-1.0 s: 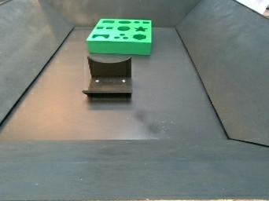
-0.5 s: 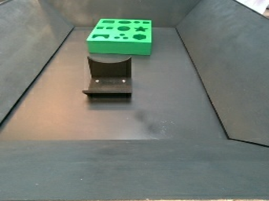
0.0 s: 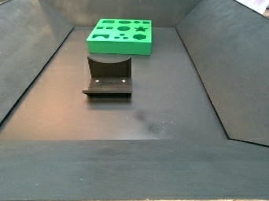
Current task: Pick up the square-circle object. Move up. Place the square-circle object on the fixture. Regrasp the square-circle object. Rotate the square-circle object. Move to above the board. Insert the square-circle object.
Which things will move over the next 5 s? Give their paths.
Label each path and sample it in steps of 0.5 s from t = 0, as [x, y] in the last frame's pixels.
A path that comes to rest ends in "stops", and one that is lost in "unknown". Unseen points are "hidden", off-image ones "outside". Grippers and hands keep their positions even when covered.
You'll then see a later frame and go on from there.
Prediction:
brown square-circle peg: hidden hidden hidden hidden [147, 2] [144, 4] [141, 5] [141, 6] stops

